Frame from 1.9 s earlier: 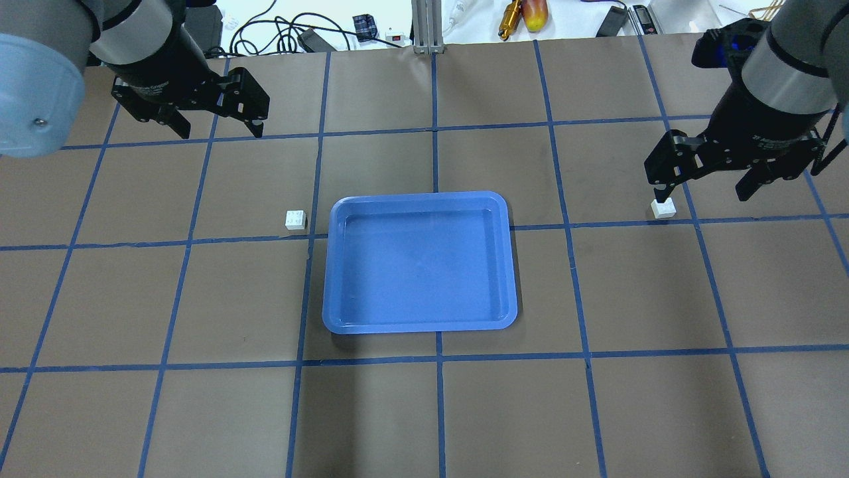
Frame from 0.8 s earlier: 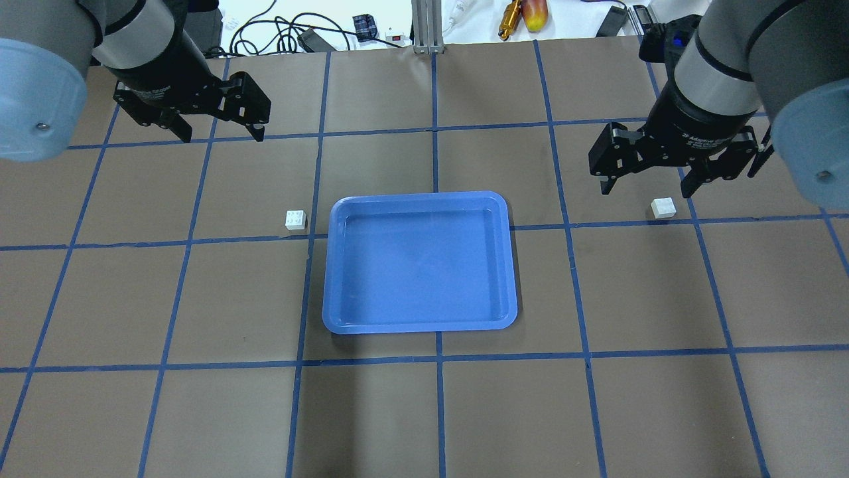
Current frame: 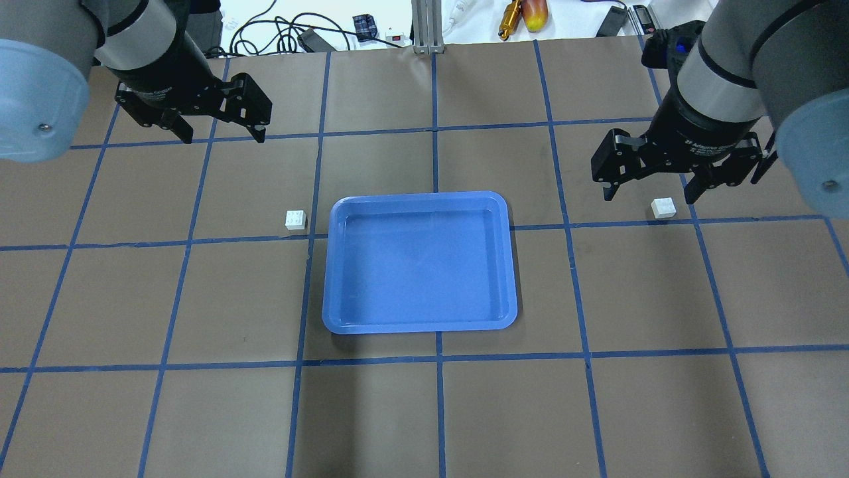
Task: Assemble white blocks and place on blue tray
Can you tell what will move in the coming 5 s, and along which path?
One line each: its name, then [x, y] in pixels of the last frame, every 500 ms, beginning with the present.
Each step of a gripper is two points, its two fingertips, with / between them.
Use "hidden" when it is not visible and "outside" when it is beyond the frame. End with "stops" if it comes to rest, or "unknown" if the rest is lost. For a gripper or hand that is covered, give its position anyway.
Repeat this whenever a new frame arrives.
robot's left gripper: [194, 139]/[260, 137] [195, 139]/[261, 137] [199, 140]/[264, 139] [199, 140]/[264, 138] [199, 140]/[264, 139] [199, 141]/[264, 139] [198, 140]/[263, 138] [232, 146]/[287, 144] [261, 168]/[309, 168] [274, 194]/[318, 197] [276, 209]/[318, 213]
robot's right gripper: [609, 194]/[683, 198] [609, 197]/[683, 201] [609, 200]/[682, 203] [654, 196]/[720, 186] [704, 198]/[750, 171] [730, 203]/[754, 171] [736, 216]/[742, 181] [723, 218]/[723, 183] [712, 213]/[704, 176] [708, 204]/[697, 167] [694, 205]/[681, 167]

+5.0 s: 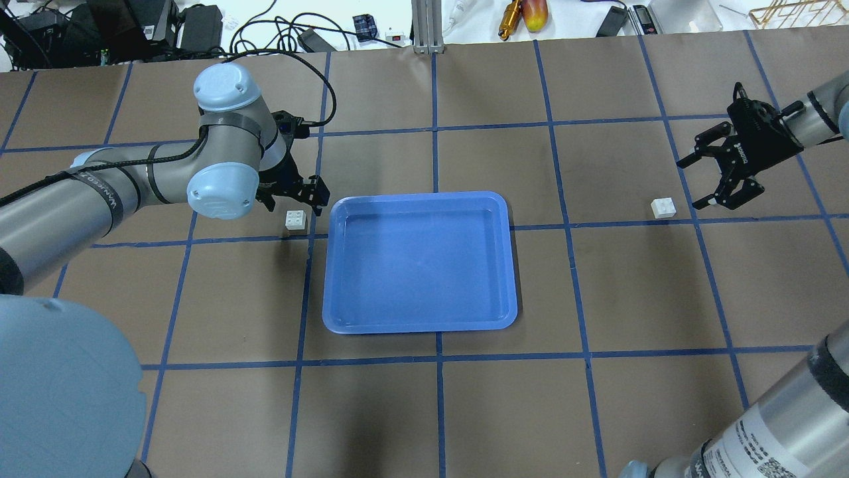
white block: [295, 219] [295, 219] [295, 219] [295, 219] [320, 211] [357, 220] [393, 245] [417, 261] stops
white block: [663, 208] [663, 208] [663, 208] [663, 208] [663, 211] [652, 204] [632, 188] [599, 178] [539, 184] [490, 199] [471, 220]
robot's left gripper: [276, 209]/[318, 213] [278, 214]/[317, 217] [281, 219]/[309, 220] [287, 219]/[305, 219] [303, 204]/[320, 204] [373, 227]/[391, 226] [402, 264]/[420, 261] [409, 263]/[427, 260] [407, 264]/[427, 261] [398, 260]/[431, 256] [363, 247]/[400, 242]
robot's right gripper: [694, 205]/[681, 167] [682, 222]/[667, 184] [675, 227]/[662, 194] [670, 223]/[661, 201] [671, 223]/[663, 203] [664, 216]/[658, 202] [655, 202]/[650, 187] [607, 186]/[601, 170] [541, 194]/[536, 179] [492, 206]/[489, 191] [473, 228]/[471, 212]

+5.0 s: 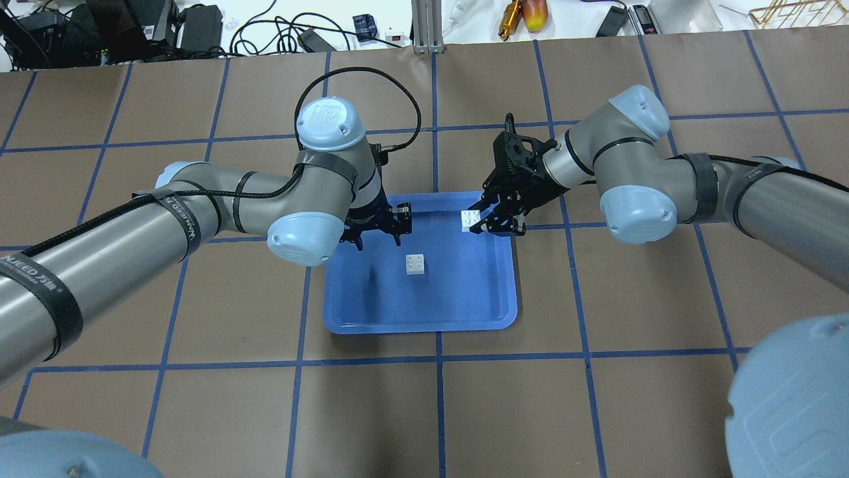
white block: [471, 220] [457, 243] [444, 264] [441, 266] [438, 268] stops
robot's left gripper: [363, 247]/[400, 242] [373, 261]/[381, 260] [387, 264]/[387, 264] [392, 264]/[393, 264] [394, 261]/[394, 261] [395, 261]/[396, 261] [397, 262]/[397, 262] [401, 264]/[401, 264] stops
robot's right gripper: [473, 228]/[471, 212] [455, 253]/[455, 236] [445, 274]/[446, 257] [442, 279]/[442, 262] [440, 279]/[440, 263] [438, 278]/[439, 261] [438, 278]/[439, 261] stops

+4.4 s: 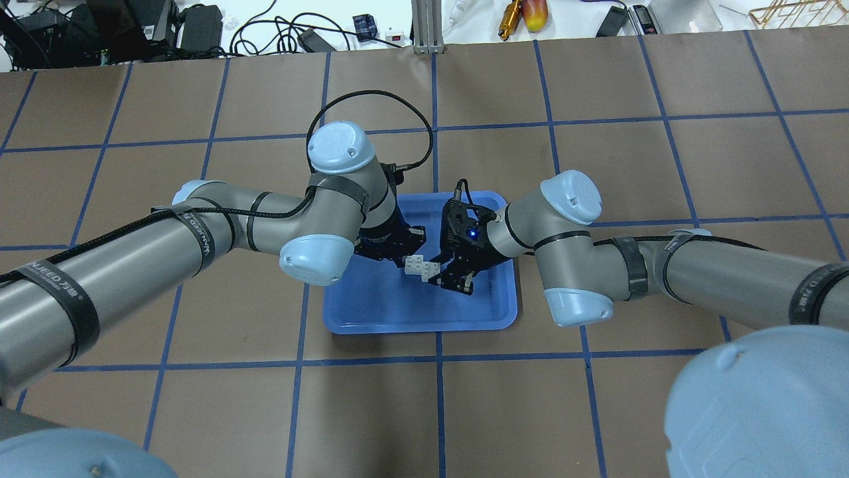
white block: [414, 264] [417, 265] [419, 266] [421, 268] [423, 269] [423, 270] [423, 270] [423, 270] [427, 271] stops
white block: [431, 271] [434, 270] [436, 269] [439, 269] [441, 269] [442, 270] stops
robot's right gripper: [431, 281]/[433, 264] [431, 280]/[433, 262] [432, 283]/[437, 252] [442, 276]/[454, 236] [468, 264]/[496, 231] [505, 232]/[553, 222] [559, 187]/[619, 194] [584, 184]/[650, 194] [604, 174]/[674, 191] stops

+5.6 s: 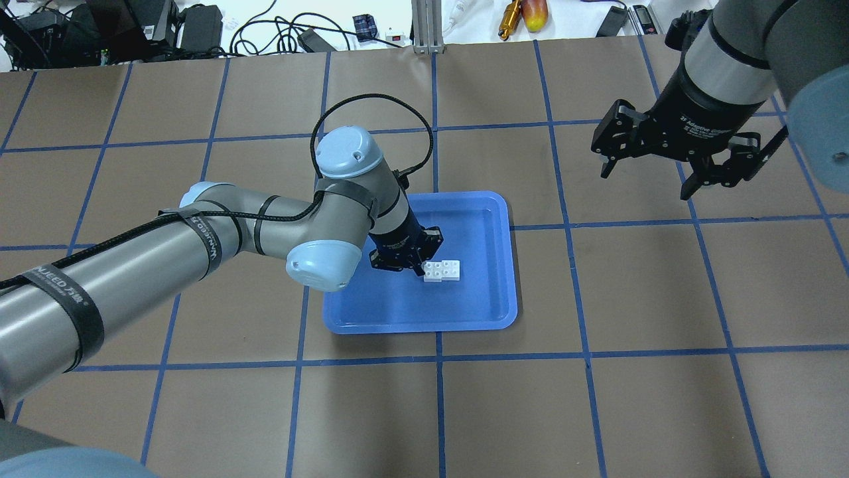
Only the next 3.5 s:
robot's left gripper: [421, 272]/[421, 272] [423, 273]/[423, 273] [421, 257]/[422, 257] [398, 213]/[398, 213] [330, 165]/[331, 165] [280, 155]/[288, 155] [210, 138]/[268, 143] [175, 130]/[244, 137]

